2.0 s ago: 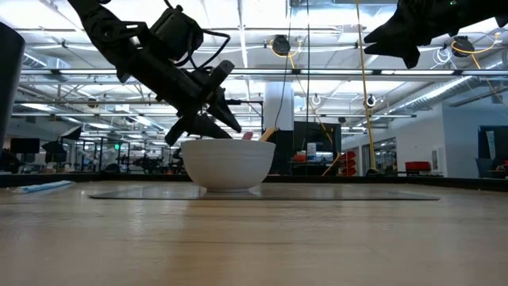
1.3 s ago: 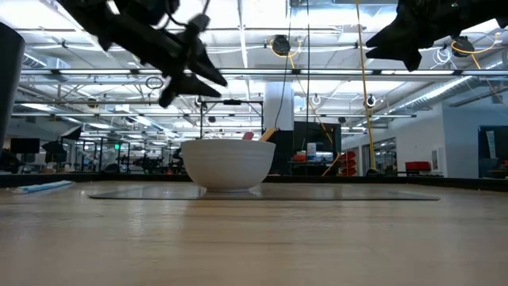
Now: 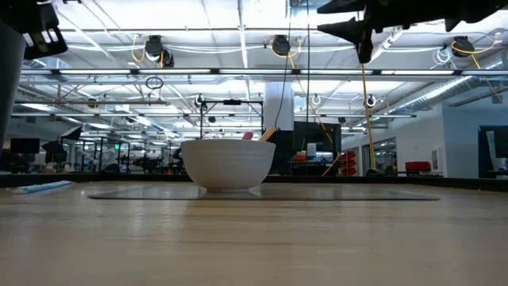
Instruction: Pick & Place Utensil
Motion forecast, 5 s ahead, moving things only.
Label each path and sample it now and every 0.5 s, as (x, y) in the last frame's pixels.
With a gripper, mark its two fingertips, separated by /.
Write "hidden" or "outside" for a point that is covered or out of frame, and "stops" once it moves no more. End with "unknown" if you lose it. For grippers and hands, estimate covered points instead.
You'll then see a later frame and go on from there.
black cup: (0, 118) (0, 118) (0, 108) (10, 70) (103, 57) (200, 63) (241, 99) (245, 116) (233, 123) (234, 130) (234, 130)
robot's left gripper: (39, 31)/(24, 4) (14, 74)/(0, 50) outside (10, 80)/(10, 79) (112, 43)/(112, 43) (202, 68)/(202, 67) (238, 83)/(238, 82) (229, 107)/(229, 107) (226, 108)/(226, 106) (242, 92)/(243, 80) (239, 21)/(241, 4)
robot's right gripper: (319, 11)/(319, 26) outside/(320, 14) outside/(325, 7) outside/(326, 12) outside/(327, 11) outside/(332, 2) outside outside outside outside outside

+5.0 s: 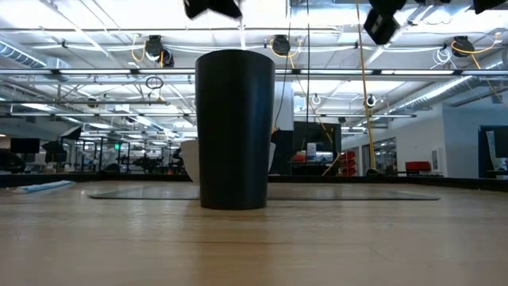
black cup: (234, 130) (234, 130) (234, 130) (234, 130) (237, 128) (242, 126) (247, 123) (271, 108) (311, 94) (328, 106) (333, 141)
robot's left gripper: (239, 21)/(241, 4) (169, 6)/outside (153, 22)/(154, 5) (154, 21)/(154, 5) (153, 21)/(154, 4) (153, 20)/(154, 3) (153, 20)/(154, 3) (153, 20)/(154, 3) (154, 20)/(155, 4) (156, 16)/outside (156, 16)/outside
robot's right gripper: outside outside (263, 1)/(263, 24) (250, 37)/(254, 66) (245, 74)/(252, 101) (247, 83)/(251, 96) (256, 100)/(256, 100) (271, 87)/(271, 87) (320, 77)/(320, 77) (330, 85)/(330, 85) (334, 118)/(334, 118)

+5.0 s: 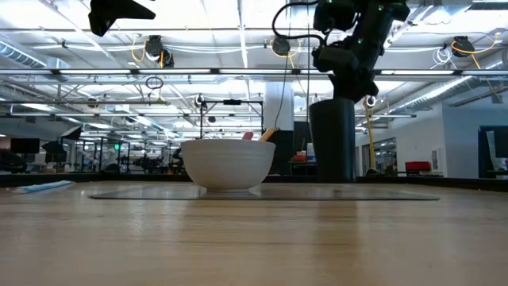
black cup: (333, 141) (318, 137) (315, 140) (312, 147) (313, 147) (315, 147) stops
robot's left gripper: (156, 16)/outside (156, 18)/(158, 2) (157, 19)/(159, 3) (158, 21)/(161, 7) (158, 22)/(161, 7) (158, 21)/(160, 7) (158, 21)/(160, 7) (157, 20)/(159, 5) (157, 20)/(159, 5) (157, 20)/(159, 5) (107, 95)/(120, 86)
robot's right gripper: (334, 118)/(334, 118) (328, 121)/(328, 121) (322, 118)/(322, 118) (317, 128)/(317, 128) (323, 130)/(323, 130) (325, 127)/(325, 127) (322, 125)/(324, 127) (312, 120)/(317, 124) (308, 117)/(316, 123) (306, 101)/(315, 109) (316, 51)/(323, 63)

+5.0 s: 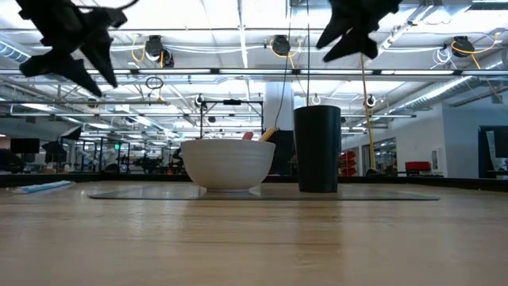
blue straw: (44, 187) (44, 187) (44, 187) (44, 187) (44, 187) (44, 187) (45, 187) (50, 186) (55, 186) (59, 186) (66, 180)
robot's left gripper: (107, 95)/(120, 86) (90, 131)/(96, 130) (67, 142)/(82, 143) (67, 153)/(90, 157) (60, 162)/(82, 168) (48, 183)/(73, 187) (62, 186)/(76, 188) (76, 188)/(81, 189) (89, 189)/(91, 190) (103, 190)/(103, 190) (116, 174)/(116, 174)
robot's right gripper: (316, 51)/(323, 63) (340, 9)/(344, 23) (345, 16)/(349, 30) (342, 23)/(346, 36) (342, 19)/(346, 34) (342, 19)/(346, 34) (342, 21)/(346, 35) (342, 21)/(346, 35) (340, 18)/(344, 32) stops

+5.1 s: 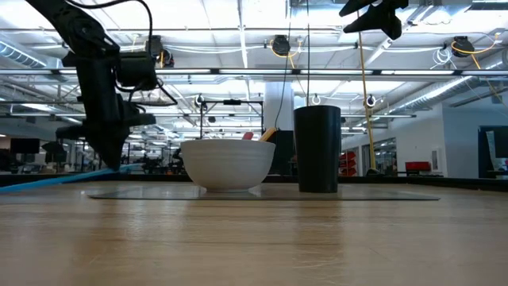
blue straw: (67, 179) (108, 149) (162, 79) (202, 24) (231, 2) (247, 0) (248, 0) (253, 0) (257, 0) (260, 0) (263, 0)
robot's left gripper: (117, 170)/(117, 170) (147, 134)/(147, 134) (186, 53)/(186, 53) (200, 5)/(200, 5) outside outside outside outside outside outside outside
robot's right gripper: (340, 15)/(344, 30) (339, 17)/(344, 32) (321, 11)/(324, 27) outside/(311, 1) outside outside outside outside outside outside outside

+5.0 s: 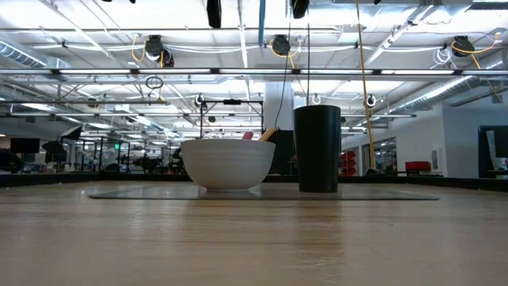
blue straw: (263, 0) (263, 4) (266, 6) (286, 1) (312, 12) (314, 54) (317, 95) (319, 102) (321, 108) (325, 115) (315, 126)
robot's left gripper: outside outside outside outside (211, 4)/outside (201, 8)/outside stops
robot's right gripper: outside outside outside outside outside (305, 1)/(305, 1) (314, 45)/(314, 45) (318, 60)/(318, 60) (318, 60)/(319, 67) (330, 31)/(331, 45) (354, 7)/(353, 26)

